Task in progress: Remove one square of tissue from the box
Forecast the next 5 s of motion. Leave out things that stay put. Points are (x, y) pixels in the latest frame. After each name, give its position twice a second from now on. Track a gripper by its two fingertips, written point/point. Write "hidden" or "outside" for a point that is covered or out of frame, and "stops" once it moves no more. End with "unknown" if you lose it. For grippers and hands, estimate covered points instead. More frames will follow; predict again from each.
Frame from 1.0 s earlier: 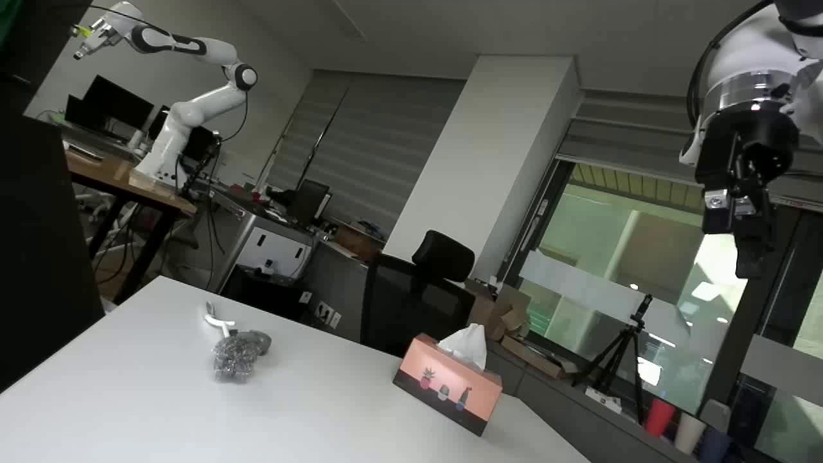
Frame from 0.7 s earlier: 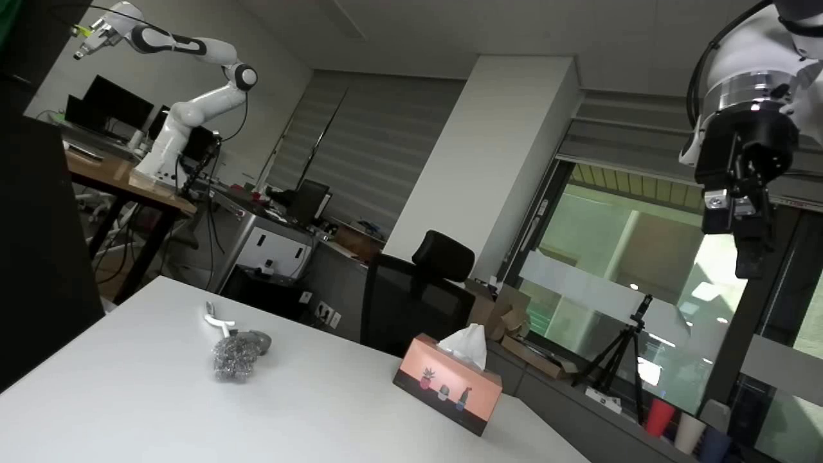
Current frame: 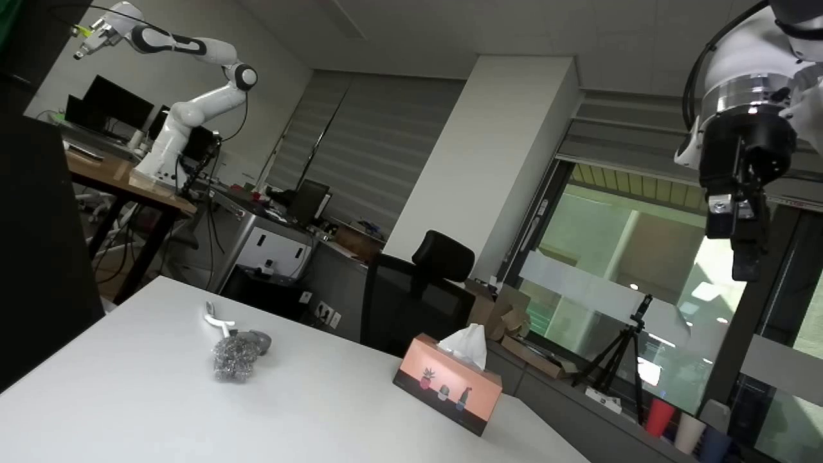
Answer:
gripper: (741, 278)/(721, 239) (621, 289)/(597, 272) (556, 297)/(523, 283) (550, 297)/(518, 283) (550, 298)/(518, 283) (539, 311)/(513, 306) (515, 315)/(497, 322) (491, 314)/(485, 324) (486, 320)/(488, 330) (477, 327)/(481, 337) (467, 328)/(469, 338)

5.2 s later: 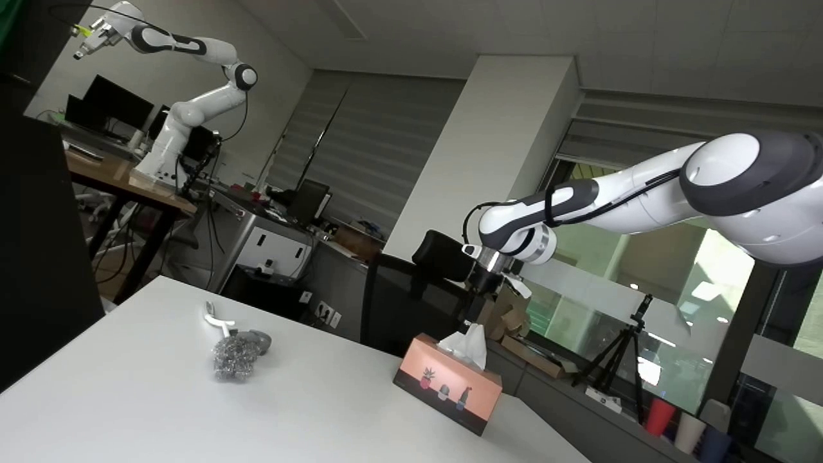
white tissue: (464, 346) (464, 346) (464, 346) (465, 347) (466, 345) (468, 330) (452, 289) (411, 286) (370, 329) (348, 380) (349, 388)
gripper: (461, 321)/(463, 333) (458, 321)/(456, 332) (464, 326)/(458, 337) (468, 337)/(462, 344) (470, 340)/(469, 340) (477, 308)/(476, 308) (467, 254)/(467, 254) (426, 247)/(426, 247) (392, 290)/(391, 290) (380, 333)/(380, 333) (381, 350)/(372, 347)

